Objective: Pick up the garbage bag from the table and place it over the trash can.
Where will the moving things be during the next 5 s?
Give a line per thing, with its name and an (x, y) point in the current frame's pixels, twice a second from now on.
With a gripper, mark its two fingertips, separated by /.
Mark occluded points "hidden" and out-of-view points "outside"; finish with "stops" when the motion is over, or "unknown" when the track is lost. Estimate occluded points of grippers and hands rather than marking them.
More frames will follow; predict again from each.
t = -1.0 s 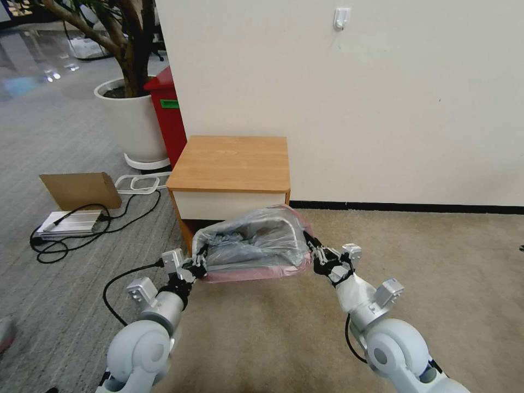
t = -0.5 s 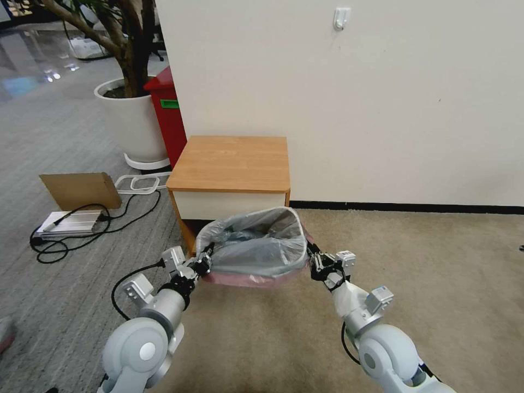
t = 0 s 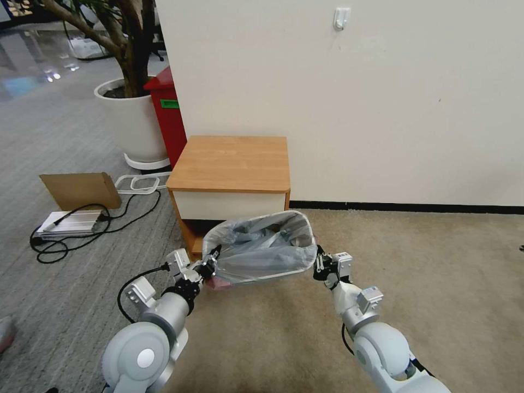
translucent garbage bag with pink edge: (259, 248) (250, 248) (246, 259) (252, 279) (259, 286) (260, 286) (265, 290) (272, 293) (267, 292) (272, 282) (278, 303)
pale green trash can: (259, 249) (251, 248) (246, 260) (253, 280) (259, 287) (261, 287) (266, 291) (273, 295) (268, 294) (273, 284) (278, 307)
robot's left gripper: (220, 246)/(221, 246) (215, 248)/(216, 247) (204, 256)/(205, 255) (211, 259)/(212, 259) (219, 262)/(220, 262) (222, 261)/(223, 261) (226, 263)/(228, 263) (234, 266)/(235, 266) (227, 266)/(229, 266) (229, 271)/(230, 271) (235, 294)/(236, 294)
robot's right gripper: (310, 242)/(310, 242) (316, 245)/(310, 247) (343, 234)/(318, 240) (305, 208)/(285, 225) (269, 256)/(268, 257) (265, 275)/(265, 275) (257, 284)/(257, 284) (247, 291)/(247, 291) (253, 285)/(253, 285) (287, 253)/(285, 254) (313, 236)/(291, 246)

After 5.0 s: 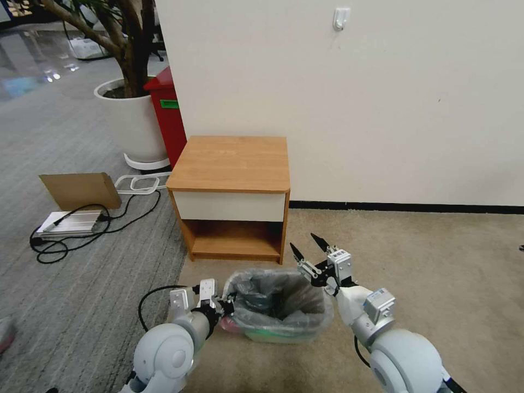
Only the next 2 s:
robot's left gripper: (235, 294)/(236, 294) (233, 301)/(238, 300) (221, 302)/(244, 299) (183, 258)/(218, 258) (164, 254)/(202, 257)
robot's right gripper: (313, 236)/(291, 246) (316, 235)/(282, 249) (315, 235)/(281, 249) (354, 251)/(318, 254) (372, 261)/(334, 261)

